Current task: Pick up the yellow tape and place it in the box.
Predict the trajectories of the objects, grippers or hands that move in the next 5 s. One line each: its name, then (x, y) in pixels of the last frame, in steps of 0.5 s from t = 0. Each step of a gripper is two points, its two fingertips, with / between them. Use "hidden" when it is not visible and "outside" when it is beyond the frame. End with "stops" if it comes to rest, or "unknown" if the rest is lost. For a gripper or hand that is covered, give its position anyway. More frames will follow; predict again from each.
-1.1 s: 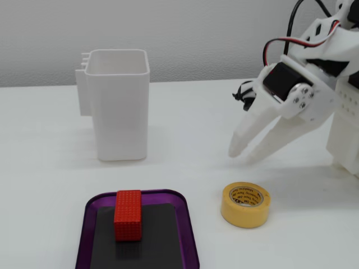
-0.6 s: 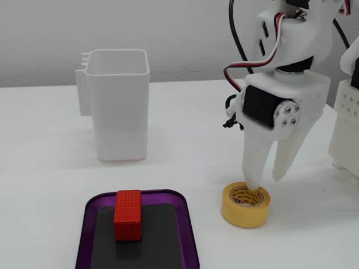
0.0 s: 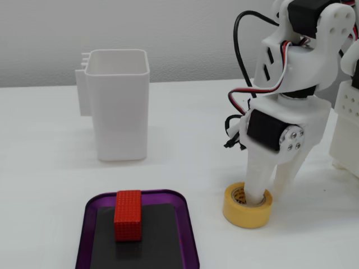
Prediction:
yellow tape roll: (247, 205) (226, 173) (194, 211) (169, 237) (157, 245) (145, 253) (140, 257) stops
gripper: (261, 178)/(274, 187) (232, 156)/(232, 156) (202, 194)/(202, 194) (183, 227)/(184, 227) (165, 230)/(166, 231) (177, 226)/(186, 235) (206, 22)/(217, 24) (222, 102)/(225, 107) (244, 128)/(248, 134) (258, 145)/(261, 151) (266, 148)/(266, 148)

